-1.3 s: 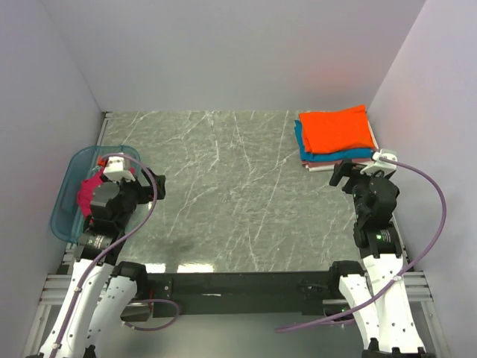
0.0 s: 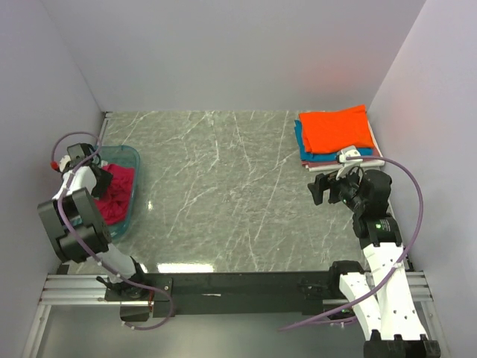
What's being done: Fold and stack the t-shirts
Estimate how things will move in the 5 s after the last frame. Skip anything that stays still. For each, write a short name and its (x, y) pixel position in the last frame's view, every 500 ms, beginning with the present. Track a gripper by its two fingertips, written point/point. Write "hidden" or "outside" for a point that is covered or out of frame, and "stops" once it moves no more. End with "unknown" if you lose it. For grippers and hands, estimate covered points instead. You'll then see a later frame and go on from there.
crimson t-shirt: (103, 195) (124, 153) (145, 112) (170, 86) (212, 164) (227, 216) (226, 222) stops
robot's left gripper: (101, 194)/(108, 183) (101, 154)/(101, 154) (120, 76)/(120, 76) (137, 27)/(137, 27) (225, 113)/(225, 113) (206, 174)/(220, 177) (203, 178)/(221, 193) (229, 194)/(236, 212) (214, 195)/(225, 212) (211, 199)/(219, 213) (215, 205)/(221, 214)
robot's right gripper: (309, 183)/(332, 175) (310, 183)/(333, 174) (311, 184)/(334, 175) (312, 184)/(335, 176) (313, 184)/(336, 176) (312, 184)/(335, 177) (294, 207)/(306, 192) (292, 218)/(300, 198) stops

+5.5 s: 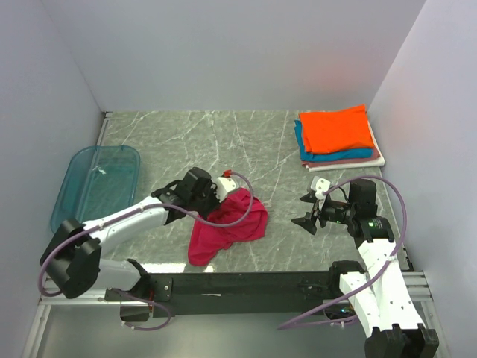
crimson t-shirt: (226, 222) (225, 220) (223, 219) (222, 218) (225, 215) (236, 201) (270, 149) (271, 152) (243, 211) (233, 215) (233, 215)
robot's left gripper: (218, 208)/(218, 208) (216, 182)/(216, 182) (214, 178)/(214, 178) (211, 177)/(211, 177) (207, 179)/(207, 179) (220, 158)/(220, 158) (240, 59)/(240, 59) (202, 121)/(202, 121) (149, 178)/(170, 188) (129, 180)/(159, 179) (141, 184)/(169, 179)
robot's right gripper: (291, 219)/(299, 199) (283, 223)/(289, 203) (252, 225)/(259, 204) (247, 217)/(257, 202) (253, 212)/(253, 212) (277, 155)/(277, 155) (343, 73)/(343, 73) (286, 173)/(286, 173) (238, 254)/(228, 237) (280, 204)/(288, 187) (285, 200)/(293, 185)

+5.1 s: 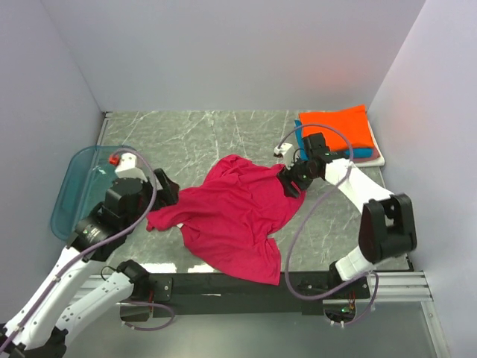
crimson t-shirt: (233, 215) (233, 215) (233, 215) (239, 222) (249, 234) (256, 248) (258, 254) (258, 254) (258, 254) (242, 223) (230, 196)
robot's left gripper: (153, 191)/(179, 185) (224, 240)/(242, 247) (255, 257)/(271, 268) (260, 263)/(260, 263) (247, 295)/(247, 295) (221, 310)/(233, 330) (196, 232)/(217, 228) (164, 220)/(184, 206) (173, 219)/(180, 214) (177, 172)/(177, 172) (167, 146)/(167, 146)
robot's right gripper: (286, 194)/(295, 183) (300, 186)/(312, 180) (299, 188)/(309, 183) (300, 192)/(306, 190) (323, 209)/(323, 209) (327, 227)/(336, 216) (274, 183)/(280, 175) (262, 186)/(268, 177) (262, 189)/(267, 182) (263, 154)/(263, 154) (289, 105)/(289, 105)

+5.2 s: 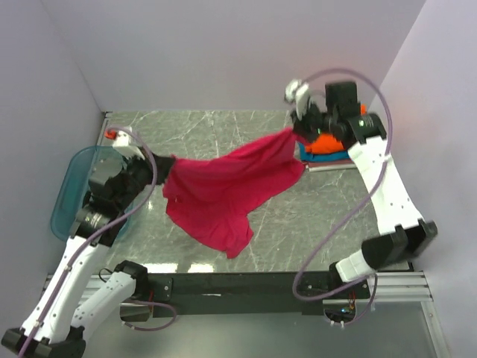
crimson t-shirt: (228, 189) (247, 213) (246, 215) (245, 216) (244, 217) (244, 217) (244, 217) (243, 217) (243, 217) (243, 217) (235, 217)
robot's left gripper: (176, 158)/(176, 158) (213, 247)/(214, 247) (195, 242)/(209, 238) (183, 252)/(195, 245) (192, 242)/(192, 242) (191, 246)/(191, 246) (192, 241)/(192, 241) (193, 238)/(193, 238) stops
robot's right gripper: (293, 130)/(293, 130) (305, 229)/(305, 229) (301, 227)/(301, 227) (300, 224)/(300, 224) (299, 224)/(299, 224) (298, 222)/(298, 222) (292, 212)/(292, 212) (284, 195)/(288, 188) (296, 230)/(298, 224) (292, 230)/(295, 222) (298, 220)/(298, 220)

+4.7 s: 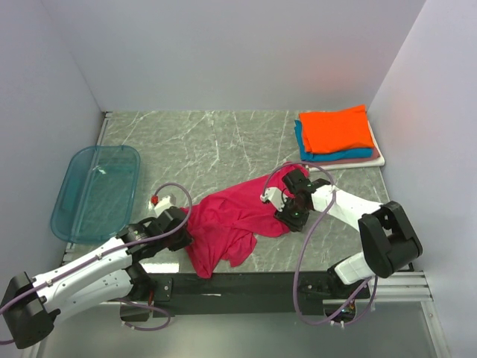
crimson t-shirt: (243, 217) (229, 217) (242, 200) (246, 194) (244, 223) (242, 229) (238, 218) stops
robot's left gripper: (193, 239)/(193, 239) (188, 218)/(188, 218) (153, 173)/(153, 173) (83, 134)/(83, 134) (165, 139)/(165, 139) (164, 159)/(164, 159) (172, 143)/(172, 143) (173, 141)/(173, 141) (162, 138)/(173, 132) (172, 142)/(178, 140) (178, 150)/(179, 150)
robot's right gripper: (292, 230)/(294, 223) (302, 202)/(302, 202) (327, 165)/(327, 165) (410, 143)/(410, 143) (307, 166)/(307, 166) (276, 163)/(276, 163) (278, 148)/(282, 144) (281, 138)/(287, 133) (284, 140)/(290, 132) (283, 145)/(284, 135) (283, 145)/(284, 135)

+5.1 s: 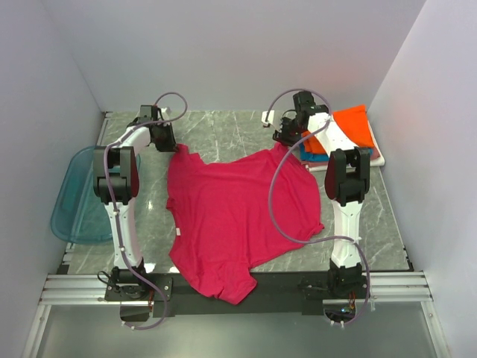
robot's left gripper: (179, 150)/(179, 150) (177, 144)/(177, 144) (166, 170)/(180, 167) (172, 158)/(183, 156) (187, 164)/(187, 164) (199, 204)/(212, 207) (207, 200)/(218, 206) (225, 197)/(233, 200) (224, 201)/(226, 202) (224, 191)/(224, 191) (214, 169)/(214, 169)
robot's right gripper: (283, 146)/(284, 136) (284, 154)/(285, 144) (283, 151)/(285, 142) (282, 152)/(284, 143) (283, 153)/(285, 144) (285, 157)/(287, 148) (285, 158)/(287, 150) stops

